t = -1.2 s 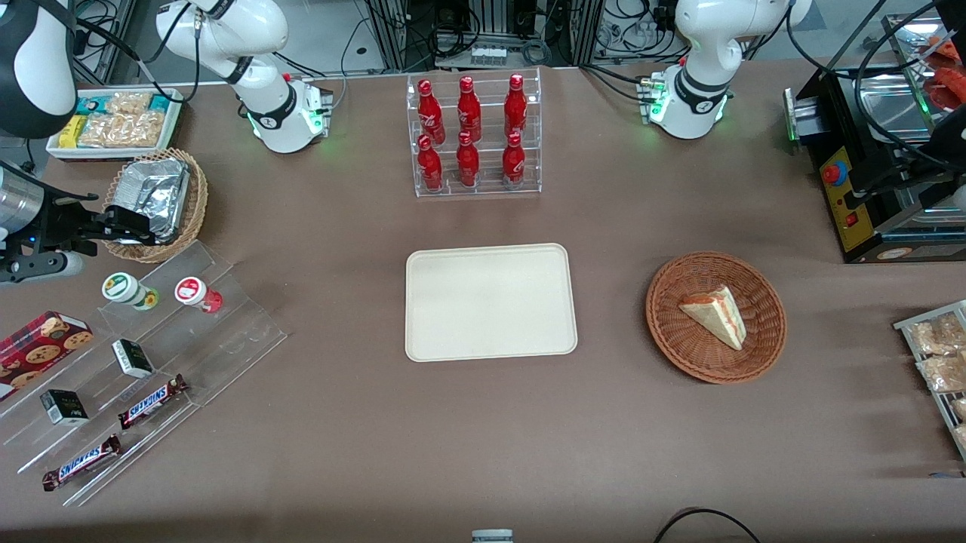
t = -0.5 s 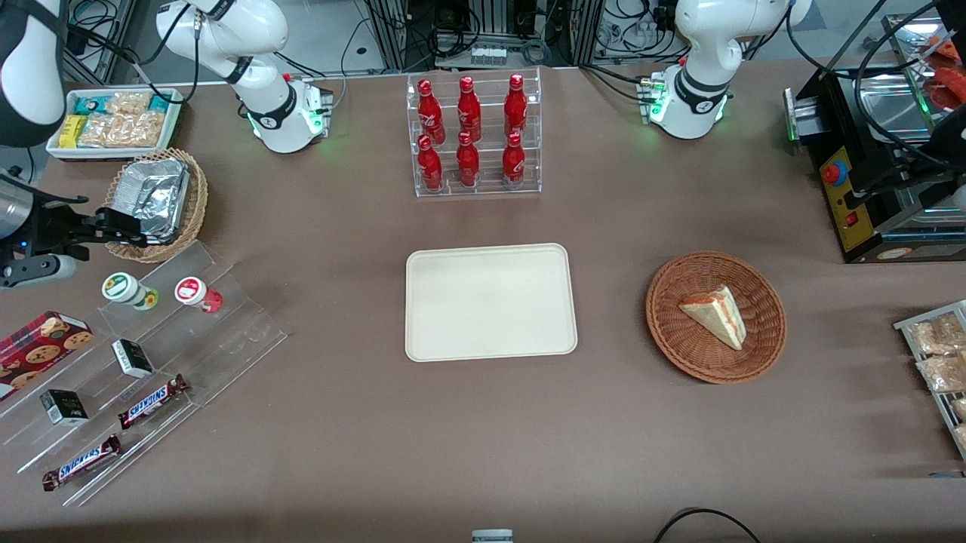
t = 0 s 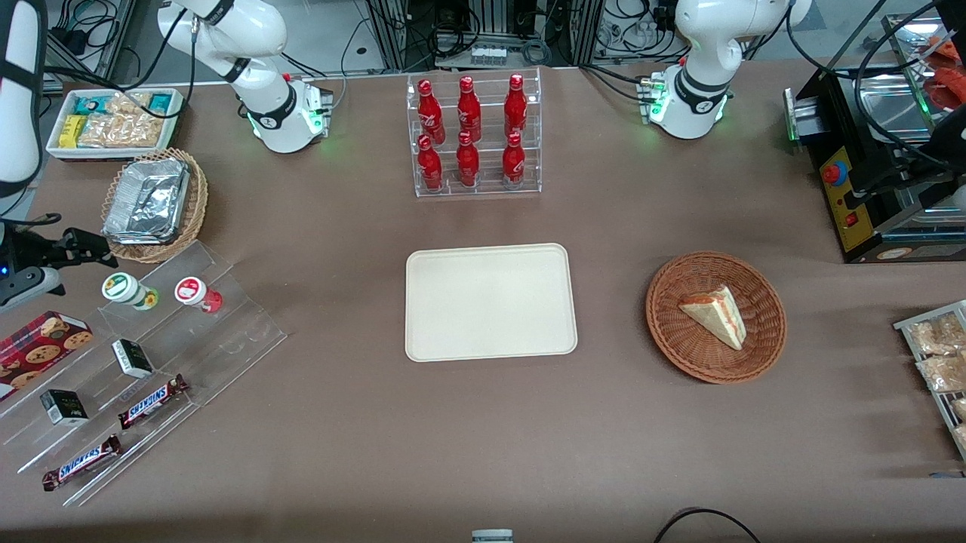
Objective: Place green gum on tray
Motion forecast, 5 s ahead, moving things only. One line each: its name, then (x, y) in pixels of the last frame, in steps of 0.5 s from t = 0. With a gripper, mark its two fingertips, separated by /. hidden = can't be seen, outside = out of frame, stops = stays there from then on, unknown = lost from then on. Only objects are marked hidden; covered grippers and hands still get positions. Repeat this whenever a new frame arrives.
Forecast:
green gum bottle with white lid: (130, 291) (130, 291) (130, 291) (130, 291) (130, 289) (158, 286) (254, 283) hidden hidden hidden hidden
gripper: (66, 289)/(115, 264) (81, 306)/(123, 275) (90, 309)/(130, 277) (102, 306)/(141, 276) (113, 300)/(137, 281) (128, 291)/(153, 272) (234, 282)/(262, 268) (353, 283)/(382, 277) (427, 291)/(454, 292) (468, 293)/(493, 294) (467, 298)/(492, 300)

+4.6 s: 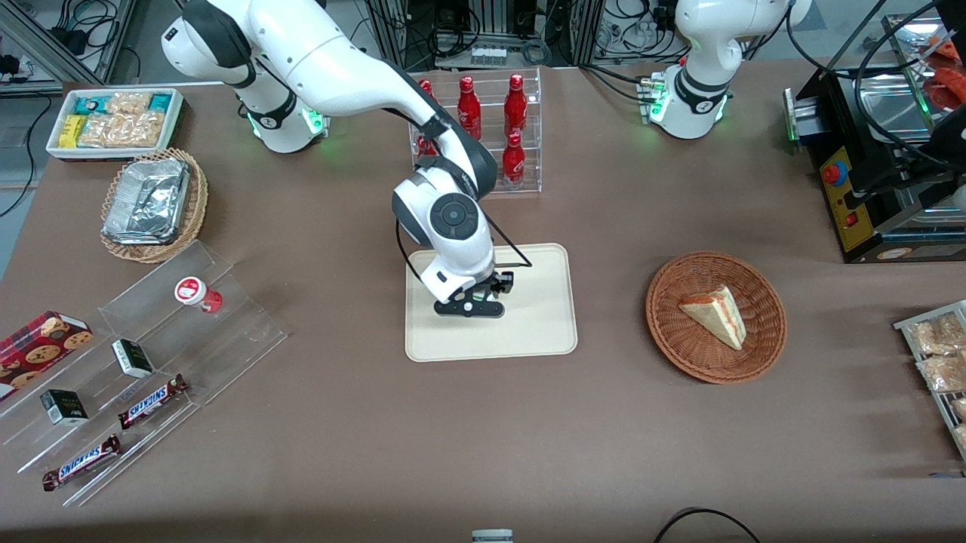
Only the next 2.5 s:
gripper: (470, 293)/(495, 294) (467, 299)/(491, 300) (461, 302)/(501, 303) (422, 296)/(466, 292) (324, 313)/(374, 308) (195, 315)/(249, 312)

